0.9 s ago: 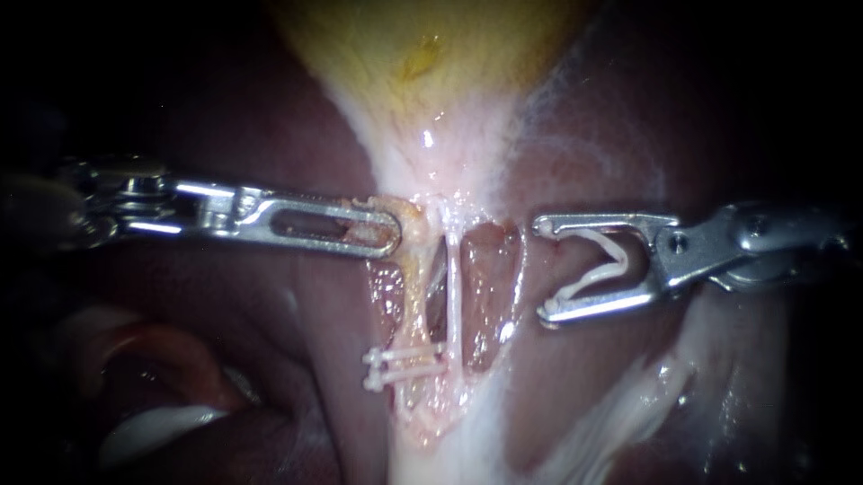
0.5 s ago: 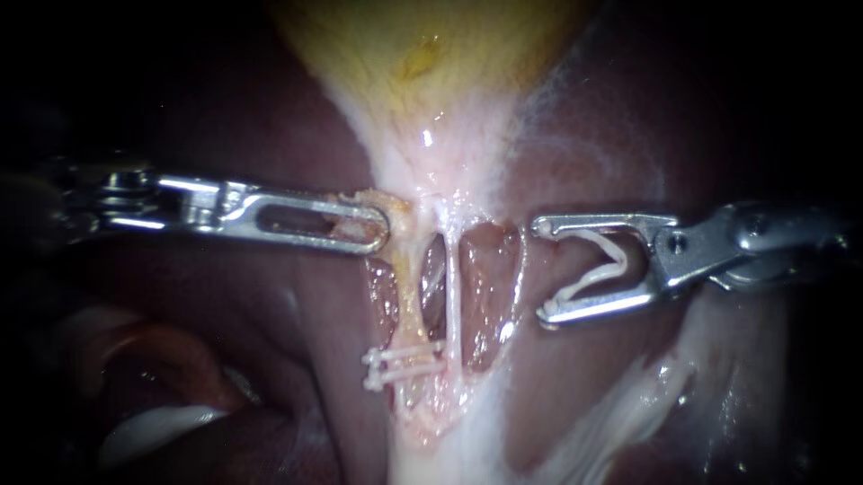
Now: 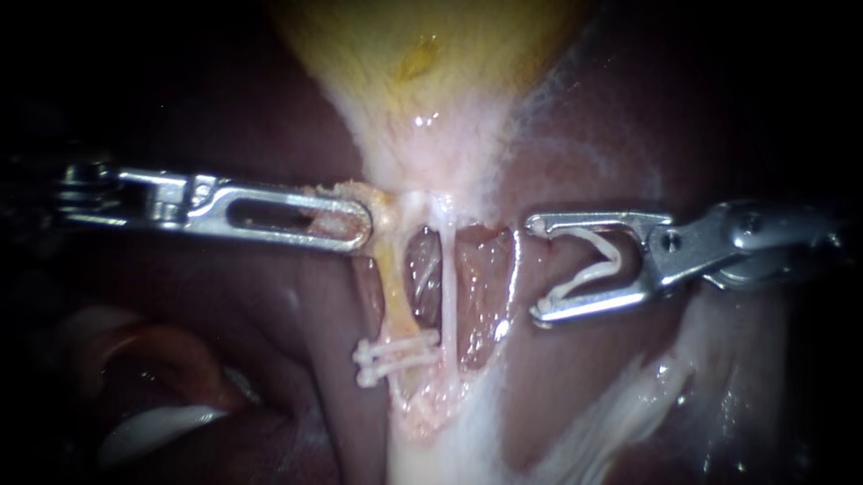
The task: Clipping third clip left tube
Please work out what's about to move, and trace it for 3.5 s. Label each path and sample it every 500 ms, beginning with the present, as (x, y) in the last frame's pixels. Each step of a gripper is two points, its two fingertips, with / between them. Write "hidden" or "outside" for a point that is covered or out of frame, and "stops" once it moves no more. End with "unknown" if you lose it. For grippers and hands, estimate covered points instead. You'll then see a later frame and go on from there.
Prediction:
white surgical clip: (578, 265) (503, 284) (457, 298) (425, 310) (404, 313) (398, 306) (402, 296) (405, 288)
right gripper: (526, 222)/(533, 314) (458, 244)/(457, 329) (421, 258)/(413, 338) (386, 271)/(381, 352) (359, 279)/(361, 354) (351, 283)/(354, 338) (354, 284)/(356, 317) (356, 286)/(357, 300)

